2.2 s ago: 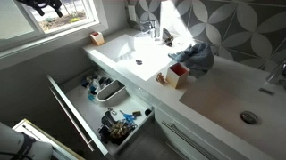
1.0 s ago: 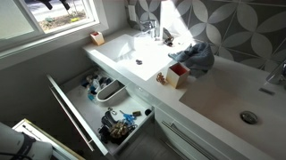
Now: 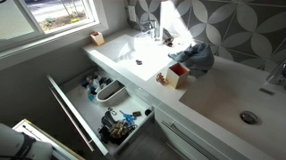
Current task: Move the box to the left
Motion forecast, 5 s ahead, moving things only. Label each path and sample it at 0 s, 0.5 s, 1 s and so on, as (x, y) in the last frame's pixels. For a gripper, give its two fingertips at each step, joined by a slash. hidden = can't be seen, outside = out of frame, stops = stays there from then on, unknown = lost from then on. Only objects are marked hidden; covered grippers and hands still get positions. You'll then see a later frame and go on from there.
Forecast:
gripper: outside outside outside outside (174, 42)/(162, 31) (177, 60)/(168, 47) (176, 76)/(166, 64) (175, 73)/(163, 64) (179, 69)/(165, 61) (176, 72)/(163, 65) (175, 70)/(168, 66)

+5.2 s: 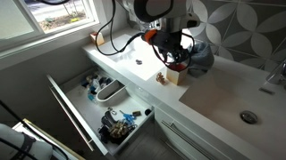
tall orange and white open box: (177, 73) (177, 74) (177, 74) (181, 69) (165, 60) (144, 49) (127, 39) (115, 31) (109, 26) (113, 24) (116, 22)
gripper: (176, 67)/(167, 63) (181, 66)/(166, 60) (176, 69)/(169, 66) (174, 67)/(173, 66) (154, 49)/(154, 49) (133, 46)/(132, 46) (111, 34)/(111, 34) (100, 25)/(100, 25) (101, 25)/(101, 25) (110, 23)/(109, 23) (113, 18)/(112, 18)

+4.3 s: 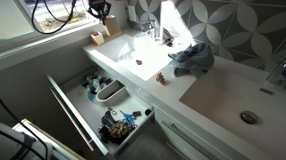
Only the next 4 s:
tall orange and white open box: (112, 26) (116, 22) (116, 24) (115, 27) (115, 29) (112, 30) (112, 31) (112, 32) (112, 33)
gripper: (105, 24)/(105, 24) (113, 20)/(113, 20) (113, 16)/(113, 16) (114, 28)/(114, 28) (112, 28)/(112, 28) (109, 29)/(109, 29) (108, 29)/(107, 29) (108, 24)/(104, 27) (109, 4)/(102, 12)

